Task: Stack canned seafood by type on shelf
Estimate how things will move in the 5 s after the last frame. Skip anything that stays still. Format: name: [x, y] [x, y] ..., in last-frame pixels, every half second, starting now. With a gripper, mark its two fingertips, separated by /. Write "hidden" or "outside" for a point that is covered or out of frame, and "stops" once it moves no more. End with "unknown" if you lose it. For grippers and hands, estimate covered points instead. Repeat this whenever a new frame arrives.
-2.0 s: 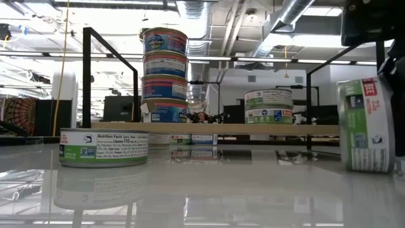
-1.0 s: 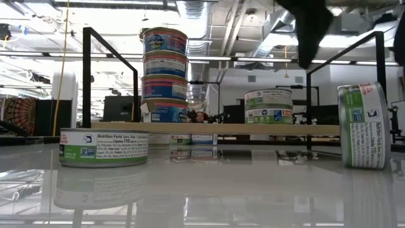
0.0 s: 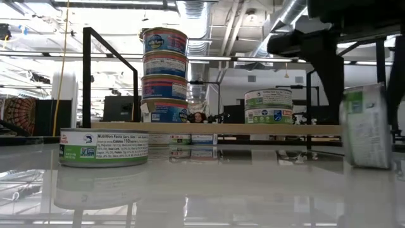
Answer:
green and white tuna can: [366, 126] [327, 34] [265, 39] [270, 61] [272, 71] [271, 74] [270, 78] stops
robot's right gripper: [381, 129]/[333, 124] [320, 31]/[298, 39] [253, 26]/[249, 36] [255, 59]/[253, 70] [254, 61]/[253, 75] [258, 67]/[259, 85] [252, 66]/[254, 84] [257, 22]/[253, 40] outside/[281, 11] [244, 58]/[248, 61] [221, 107]/[223, 108]

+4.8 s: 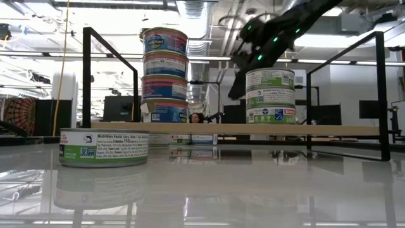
blue and pink salmon can: [204, 138] [204, 138] [204, 138] [209, 136] [216, 134] [222, 131] [222, 131] [222, 131] [223, 131] [222, 125] [218, 92]
robot's left gripper: outside outside [159, 7]/[166, 6] [160, 12]/[166, 11] [161, 14]/[166, 12] [161, 14]/[166, 11] [160, 18]/[164, 14] [160, 19]/[163, 15] [157, 26]/[159, 22] [154, 30]/[156, 26] [154, 30]/[156, 26]
robot's right gripper: [229, 94]/[232, 96] [208, 118]/[211, 118] [213, 124]/[217, 124] [229, 140]/[232, 139] [240, 126]/[240, 124] [221, 110]/[214, 103] [219, 118]/[208, 110] [215, 116]/[204, 109] [226, 126]/[212, 120] [236, 132]/[219, 127] [235, 130]/[226, 128]

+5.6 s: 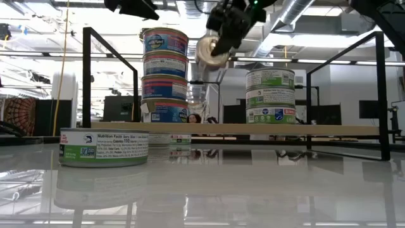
blue and pink salmon can: [212, 53] [197, 26] [191, 17] [177, 3] [162, 13] [168, 19] [169, 20] [170, 18] [171, 18] [172, 22] [167, 21]
robot's left gripper: [158, 9]/[160, 18] [170, 9]/[161, 37] outside/[161, 20] outside outside outside outside outside outside outside outside
robot's right gripper: [212, 54]/[209, 62] [193, 13]/[194, 30] [191, 5]/[191, 23] outside [160, 1]/[164, 24] [165, 6]/[169, 31] [165, 7]/[173, 37] outside/[178, 34] outside/[182, 34] [172, 6]/[182, 40] [165, 12]/[178, 45]

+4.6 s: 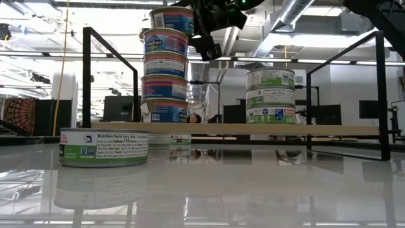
robot's left gripper: outside outside outside [136, 0]/outside [140, 11]/[136, 4] [139, 14]/[138, 6] [138, 15]/[138, 8] [136, 19]/[134, 13] stops
robot's right gripper: [171, 7]/[181, 41] [166, 10]/[178, 43] [194, 26]/[203, 53] [228, 49]/[237, 64] [263, 24]/[268, 44] outside outside outside outside outside outside

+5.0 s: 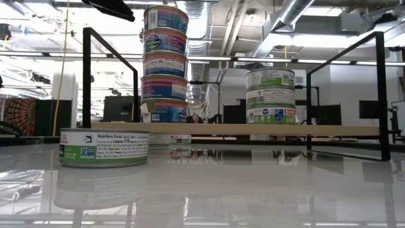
robot's left gripper: [135, 20]/[135, 16] [135, 20]/[135, 15] [134, 23]/[132, 18] [133, 24]/[131, 19] [132, 25]/[129, 20] [132, 26]/[127, 21] [131, 26]/[127, 21] [130, 28]/[126, 22] [129, 29]/[125, 22] [127, 31]/[122, 24] [127, 31]/[121, 23]

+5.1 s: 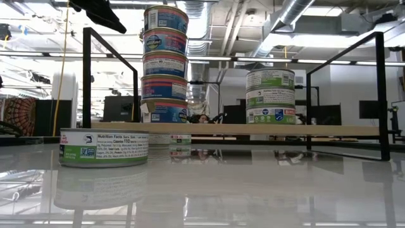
robot's left gripper: [127, 31]/[121, 23] [122, 36]/[114, 27] [121, 36]/[114, 26] [121, 36]/[115, 27] [132, 25]/[128, 17] [135, 19]/[128, 10] [134, 5]/[127, 2] outside/[124, 1] outside outside outside
robot's right gripper: outside outside outside outside outside outside outside outside outside/[177, 5] outside/[174, 8] outside/[185, 14]

